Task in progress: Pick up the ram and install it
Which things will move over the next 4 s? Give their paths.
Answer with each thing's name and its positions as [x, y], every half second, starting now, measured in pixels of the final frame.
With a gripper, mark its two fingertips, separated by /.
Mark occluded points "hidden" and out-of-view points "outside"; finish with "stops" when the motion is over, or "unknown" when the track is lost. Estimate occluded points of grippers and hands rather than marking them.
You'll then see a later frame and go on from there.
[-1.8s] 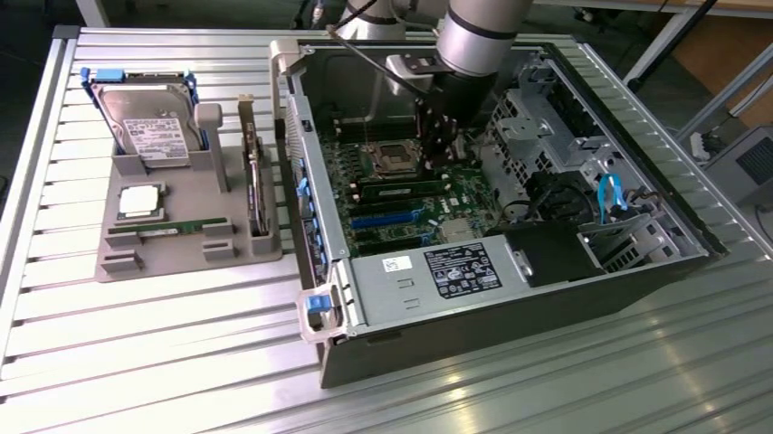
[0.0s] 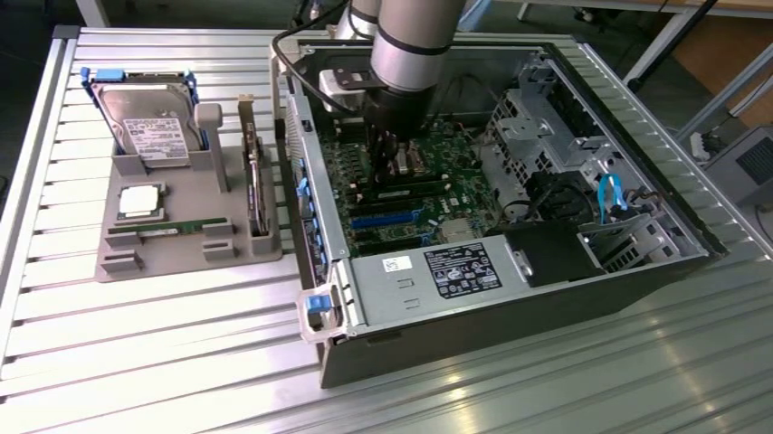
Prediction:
gripper: [374, 187]/[374, 187] [377, 182]/[377, 182] [389, 181]/[389, 181] [398, 178]/[398, 178] [405, 174]/[405, 174] [412, 171]/[412, 171] [418, 167]/[418, 167] [433, 157]/[433, 157] [447, 149]/[447, 149]

